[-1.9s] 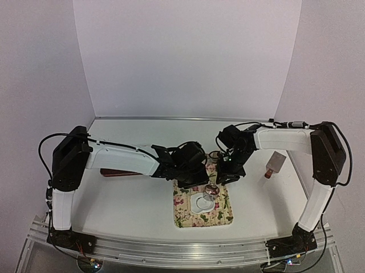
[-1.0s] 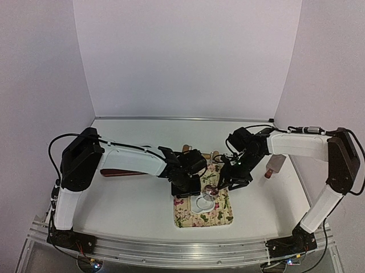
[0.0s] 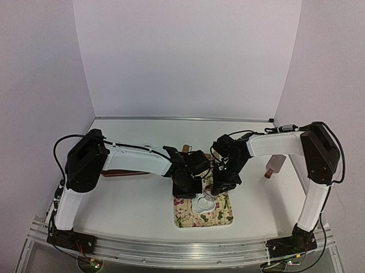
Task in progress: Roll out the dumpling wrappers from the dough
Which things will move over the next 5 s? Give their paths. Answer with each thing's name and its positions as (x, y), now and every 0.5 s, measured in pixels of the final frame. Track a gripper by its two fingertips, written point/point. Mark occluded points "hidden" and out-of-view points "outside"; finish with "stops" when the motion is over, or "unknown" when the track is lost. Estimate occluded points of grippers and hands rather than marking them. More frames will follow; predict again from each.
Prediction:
metal ring cutter: (210, 193) (217, 184) (212, 184) (211, 184) (211, 184) (207, 183) (191, 180) (163, 195) (147, 203) stops
white dough sheet: (204, 204) (202, 203) (198, 200) stops
round dough wrapper: (205, 203) (203, 202) (200, 200) stops
left gripper: (194, 197)/(200, 194) (193, 197)/(198, 194) (189, 195)/(194, 193) (195, 186)/(202, 184) (202, 182)/(208, 180) (203, 183)/(207, 180) (187, 180)/(191, 178) (158, 194)/(162, 192) (155, 199)/(160, 197) (184, 192)/(193, 190) (186, 196)/(193, 192)
right gripper: (212, 193)/(215, 195) (219, 183)/(222, 185) (228, 175)/(233, 177) (232, 173)/(243, 173) (236, 171)/(251, 171) (239, 171)/(254, 172) (235, 174)/(251, 174) (231, 177)/(249, 179) (228, 180)/(246, 183) (226, 182)/(241, 186) (227, 183)/(242, 188)

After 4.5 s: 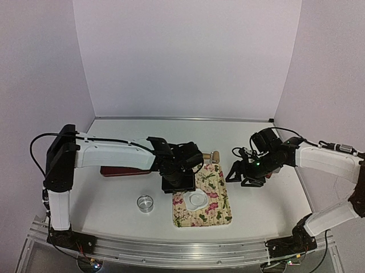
white dough sheet: (196, 200) (196, 200) (196, 200) (199, 199) (203, 197) (206, 197) (206, 197) (205, 197) (205, 196) (204, 197) (202, 198)
round dough wrapper: (197, 199) (197, 199) (197, 199) (200, 198) (205, 196) (207, 196) (207, 197) (207, 197) stops
left gripper: (184, 192)/(193, 189) (186, 196)/(193, 192) (189, 198)/(194, 195) (192, 196)/(195, 193) (194, 192)/(197, 190) (196, 192)/(199, 190) (197, 192)/(199, 190) (197, 192)/(199, 190) (199, 190)/(201, 188) (197, 194)/(200, 192) (195, 198)/(198, 196)
right gripper: (226, 181)/(241, 185) (226, 183)/(242, 188) (227, 184)/(242, 189) (226, 184)/(240, 189) (225, 185)/(238, 189) (213, 189)/(224, 192) (206, 193)/(216, 195) (202, 196)/(211, 197) stops

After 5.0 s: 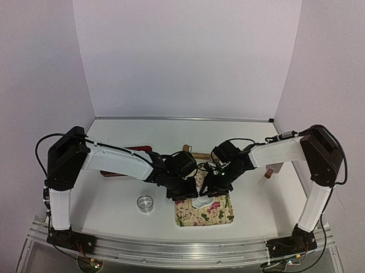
left gripper: (195, 198)/(198, 196) (196, 195)/(199, 193) (198, 192)/(200, 190) (198, 191)/(200, 189) (195, 194)/(197, 192) (191, 198)/(194, 195) (197, 207)/(200, 204) (198, 208)/(202, 204) (200, 210)/(206, 203) (203, 210)/(210, 202) (200, 207)/(208, 197)
right gripper: (200, 195)/(209, 197) (201, 195)/(209, 196) (201, 195)/(209, 196) (202, 192)/(210, 194) (203, 184)/(213, 186) (204, 176)/(217, 179) (206, 174)/(221, 185) (203, 178)/(213, 195) (203, 183)/(208, 196) (201, 187)/(205, 197) (198, 191)/(200, 198)

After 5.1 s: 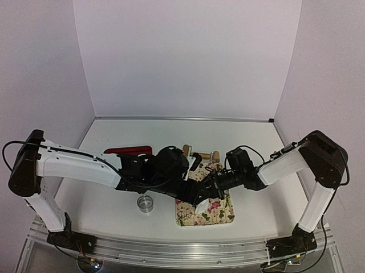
white dough sheet: (201, 201) (198, 195) (198, 193) (199, 191) (200, 188) (201, 185) (204, 184) (210, 184) (205, 182) (192, 179) (192, 179)
left gripper: (194, 205)/(202, 192) (179, 189)/(183, 185) (186, 192)/(188, 190) (194, 188)/(196, 185) (197, 187)/(197, 185) (195, 190)/(196, 187) (193, 197)/(194, 194) (191, 193)/(195, 191) (184, 188)/(190, 187) (172, 184)/(181, 183) (139, 182)/(153, 177)
right gripper: (196, 192)/(197, 198) (193, 182)/(199, 189) (192, 178)/(200, 185) (193, 175)/(201, 181) (193, 172)/(203, 178) (196, 168)/(205, 175) (199, 167)/(208, 173) (204, 168)/(213, 174) (210, 170)/(220, 175) (217, 173)/(229, 177) (223, 171)/(238, 175)

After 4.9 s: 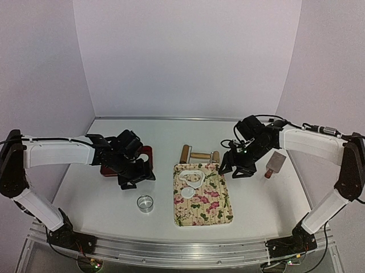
metal spatula with wooden handle: (274, 164) (274, 164) (274, 164) (272, 164) (263, 160) (248, 161) (240, 165) (236, 165) (233, 165) (231, 165) (230, 167)
left gripper: (141, 183)/(155, 179) (128, 174)/(144, 167) (131, 176)/(146, 169) (139, 171)/(154, 167) (143, 167)/(159, 163) (164, 166)/(178, 157) (185, 169)/(199, 159) (199, 171)/(212, 160) (207, 167)/(215, 160) (214, 162)/(217, 159) (208, 162)/(210, 160)
right gripper: (218, 173)/(233, 177) (249, 158)/(269, 161) (258, 174)/(280, 180) (261, 176)/(270, 179) (263, 171)/(270, 173) (259, 166)/(266, 169) (256, 169)/(262, 171) (252, 170)/(258, 172) (250, 171)/(256, 173) (248, 171)/(254, 173) (248, 160)/(261, 169)

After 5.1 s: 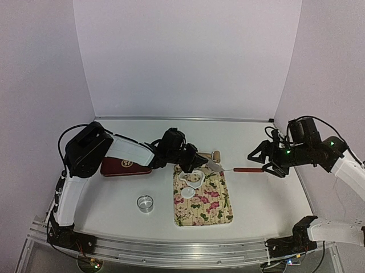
metal spatula with wooden handle: (229, 167) (223, 161) (220, 155) (218, 155) (216, 156) (209, 156) (204, 172) (200, 192) (204, 203) (208, 211) (211, 208)
left gripper: (206, 163)/(208, 160) (203, 156)/(205, 154) (201, 150)/(202, 148) (199, 150)/(200, 148) (195, 151)/(196, 149) (187, 150)/(188, 148) (188, 159)/(190, 157) (193, 171)/(194, 169) (201, 178)/(203, 176) (208, 184)/(210, 182) (212, 181)/(214, 178)
right gripper: (248, 158)/(262, 168) (246, 158)/(257, 175) (243, 159)/(248, 172) (242, 156)/(245, 166) (243, 154)/(247, 166) (244, 154)/(253, 171) (235, 156)/(242, 167) (224, 158)/(227, 164) (216, 162)/(219, 169) (211, 166)/(214, 172) (212, 168)/(215, 172)

